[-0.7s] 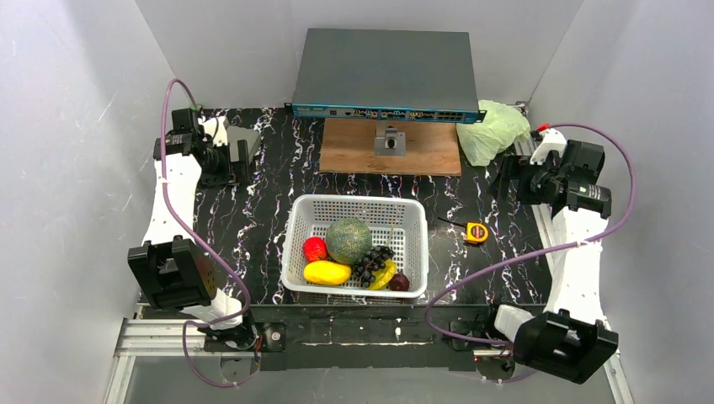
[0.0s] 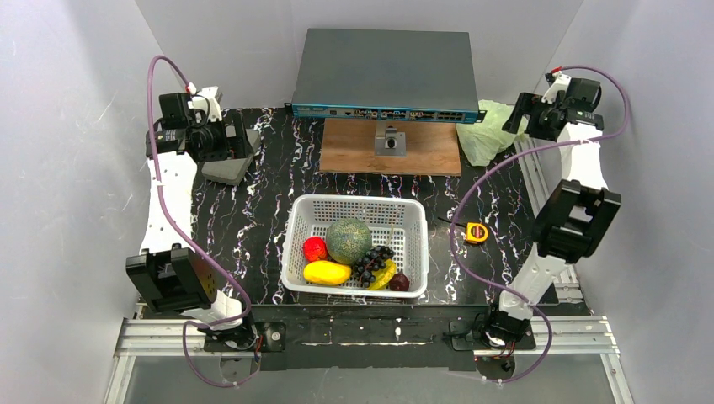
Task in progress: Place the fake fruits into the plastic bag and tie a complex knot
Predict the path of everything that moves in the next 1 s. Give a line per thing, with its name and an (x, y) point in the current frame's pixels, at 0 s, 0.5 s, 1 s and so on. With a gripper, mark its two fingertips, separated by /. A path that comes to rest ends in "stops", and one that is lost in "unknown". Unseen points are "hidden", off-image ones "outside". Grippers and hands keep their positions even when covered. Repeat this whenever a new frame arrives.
robot's right gripper: (504, 125)/(532, 131) (493, 118)/(518, 125) (503, 131)/(503, 131)

